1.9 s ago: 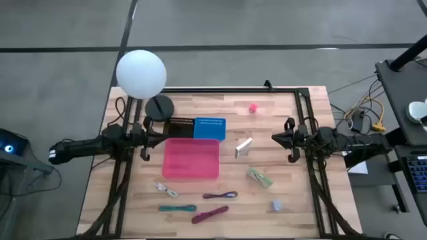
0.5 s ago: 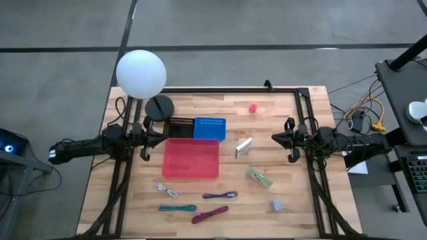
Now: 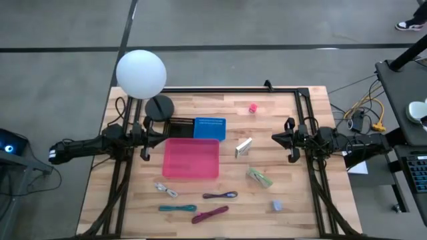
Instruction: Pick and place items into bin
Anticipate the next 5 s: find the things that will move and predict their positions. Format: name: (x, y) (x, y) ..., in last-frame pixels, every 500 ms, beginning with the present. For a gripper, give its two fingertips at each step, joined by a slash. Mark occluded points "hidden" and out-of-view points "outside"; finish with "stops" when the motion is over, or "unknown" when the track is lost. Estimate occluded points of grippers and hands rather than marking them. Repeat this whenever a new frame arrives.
robot's left gripper: (169, 137)/(169, 137) (169, 137)/(169, 137) (169, 137)/(169, 137) (169, 137)/(169, 137) (168, 136)/(168, 136) (164, 129)/(164, 129) (160, 118)/(160, 118) (161, 112)/(161, 112) (165, 106)/(164, 109) (179, 107)/(178, 111) (174, 107)/(173, 111)
robot's right gripper: (271, 137)/(271, 137) (271, 137)/(271, 137) (271, 137)/(271, 137) (271, 137)/(271, 137) (275, 129)/(275, 129) (293, 111)/(293, 111) (285, 113)/(285, 113) (283, 115)/(282, 114) (280, 114)/(281, 107) (271, 117)/(273, 108) (258, 129)/(259, 118)

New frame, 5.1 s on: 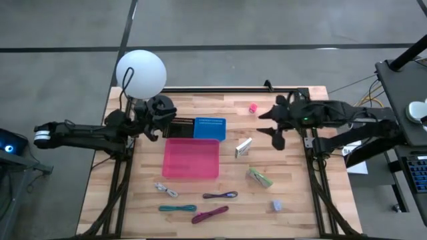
robot's right gripper: (256, 130)/(257, 120) (251, 137)/(253, 127) (256, 156)/(258, 148) (256, 167)/(258, 159) (260, 172)/(264, 164) (259, 172)/(264, 165) (259, 178)/(263, 171) (261, 181)/(264, 173) stops

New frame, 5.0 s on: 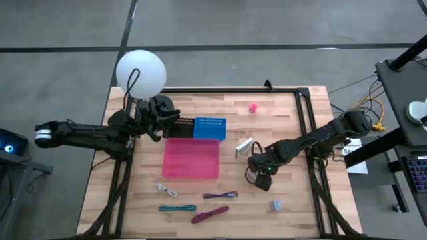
white box with green edge: (260, 179) (261, 178) (259, 174) (237, 153) (222, 137) (216, 128) (214, 122) (211, 116) stops
robot's left gripper: (179, 110)/(178, 113) (179, 110)/(178, 113) (178, 108)/(177, 111) (178, 108)/(177, 111) (178, 108)/(177, 111) (178, 108)/(177, 111) (178, 108)/(177, 111) (185, 110)/(185, 114) (197, 112)/(197, 117) (198, 109)/(198, 114) (202, 110)/(202, 115)
robot's right gripper: (261, 181)/(264, 174) (262, 179)/(263, 177) (258, 176)/(258, 176) (245, 155)/(245, 155) (226, 138)/(226, 137) (223, 130)/(223, 129) (220, 126)/(220, 126) (216, 118)/(216, 118) (216, 120)/(216, 120) stops

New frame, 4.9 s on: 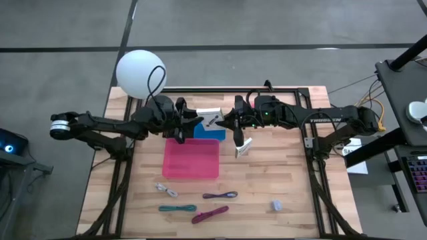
white box with green edge: (211, 119) (211, 119) (211, 120) (210, 120) (208, 119) (201, 119) (195, 120) (190, 123) (186, 123) (182, 125) hidden
robot's left gripper: (202, 111)/(202, 115) (203, 110)/(202, 115) (202, 112)/(202, 114) (201, 113)/(201, 114) (198, 111)/(197, 112) (191, 112)/(191, 113) (186, 112)/(186, 113) (186, 115)/(187, 116) (184, 118)/(185, 119) stops
robot's right gripper: (216, 122)/(216, 121) (216, 124)/(216, 123) (216, 124)/(216, 124) (216, 125)/(216, 124) (216, 127)/(216, 122) (219, 126)/(220, 121) (223, 125)/(224, 119) (226, 123)/(227, 118) stops

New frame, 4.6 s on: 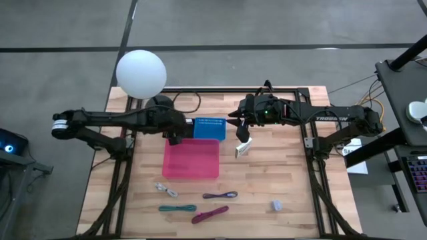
robot's left gripper: (181, 119)/(182, 120) (182, 118)/(182, 120) (183, 122)/(184, 123) (184, 122)/(184, 126) (185, 121)/(185, 125) (191, 114)/(192, 118) (200, 117)/(201, 121) stops
robot's right gripper: (226, 120)/(228, 116) (226, 120)/(228, 116) (227, 119)/(228, 115) (227, 119)/(228, 116) (227, 119)/(229, 116) (227, 119)/(229, 116) (231, 125)/(232, 120) (246, 138)/(245, 129) (251, 143)/(247, 135) (249, 145)/(245, 137) (248, 147)/(244, 140)

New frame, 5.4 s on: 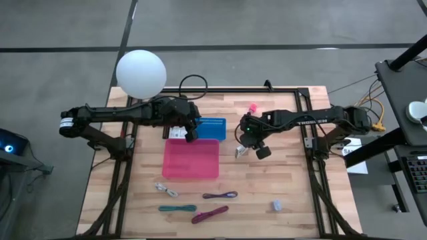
white cardboard box: (244, 148) (244, 145) (232, 135) (224, 128) (221, 126) (217, 125) (216, 124) (215, 124) (206, 125) (190, 126) (183, 128)
robot's left gripper: (200, 116)/(201, 120) (200, 116)/(201, 120) (200, 116)/(201, 120) (203, 114)/(205, 119) (209, 118)/(210, 126) (209, 118)/(210, 126) (210, 120)/(211, 126) (210, 123)/(210, 124) (199, 124)/(199, 125) (182, 122)/(183, 123) (175, 122)/(175, 123)
robot's right gripper: (247, 146)/(245, 142) (248, 143)/(247, 142) (242, 135)/(242, 135) (231, 128)/(232, 127) (228, 125)/(228, 124) (225, 124)/(225, 123) (225, 125)/(225, 124) (226, 126)/(226, 121) (233, 130)/(234, 124) stops

